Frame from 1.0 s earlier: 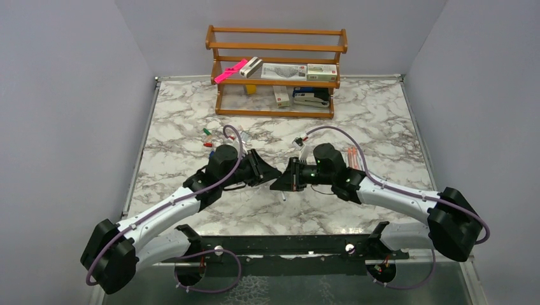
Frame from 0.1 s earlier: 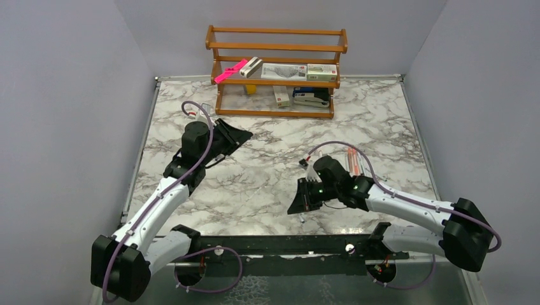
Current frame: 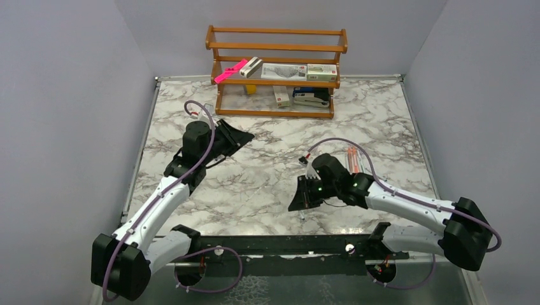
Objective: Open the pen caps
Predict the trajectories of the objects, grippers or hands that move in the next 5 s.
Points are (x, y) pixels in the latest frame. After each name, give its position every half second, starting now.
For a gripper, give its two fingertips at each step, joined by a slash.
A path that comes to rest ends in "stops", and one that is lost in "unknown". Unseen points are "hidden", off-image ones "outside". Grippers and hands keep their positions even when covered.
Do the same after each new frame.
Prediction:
white pen body: (302, 208) (321, 176) (335, 162) (337, 161) (336, 163) stops
robot's left gripper: (250, 137)/(252, 135) (252, 149)/(254, 147) (252, 156)/(254, 155) (253, 158)/(255, 156) (254, 158)/(256, 157) (255, 157)/(258, 155) (257, 145)/(260, 143) (251, 135)/(254, 134) (227, 139)/(230, 138) (217, 145)/(221, 144) (215, 150)/(222, 148)
robot's right gripper: (290, 207)/(291, 207) (316, 175)/(318, 174) (336, 160)/(338, 160) (337, 161)/(339, 161) (334, 162)/(339, 161) (326, 157)/(338, 157) (321, 152)/(336, 151) (320, 157)/(334, 156) stops

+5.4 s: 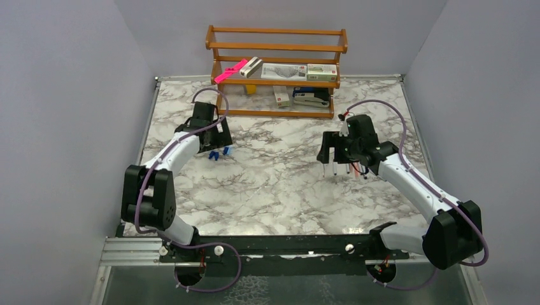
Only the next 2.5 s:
robot's left gripper: (205, 149)/(228, 143) (195, 146)/(218, 139) (188, 153)/(211, 149) (186, 146)/(209, 143) (192, 142)/(215, 142) (192, 141)/(215, 142)
robot's right gripper: (318, 157)/(338, 157) (332, 150)/(356, 151) (350, 139)/(374, 144) (349, 136)/(373, 140) (343, 143)/(368, 142) (342, 138)/(367, 136)

